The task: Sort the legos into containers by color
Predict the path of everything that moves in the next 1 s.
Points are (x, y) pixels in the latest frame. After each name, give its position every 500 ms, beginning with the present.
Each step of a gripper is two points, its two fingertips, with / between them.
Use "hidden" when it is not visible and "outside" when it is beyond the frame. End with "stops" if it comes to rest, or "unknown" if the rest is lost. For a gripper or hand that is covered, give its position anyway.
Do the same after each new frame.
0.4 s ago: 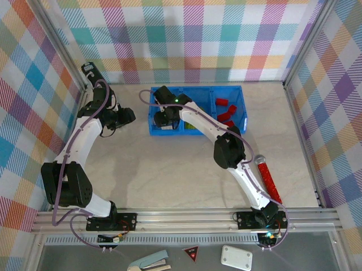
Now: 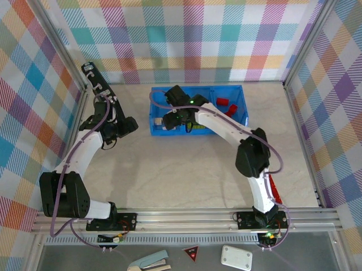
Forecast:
robot's left gripper: (116, 136)/(133, 126) (112, 143)/(131, 136) (115, 135)/(135, 134)
robot's right gripper: (170, 123)/(186, 116) (225, 134)/(245, 132) (248, 144)/(268, 147)

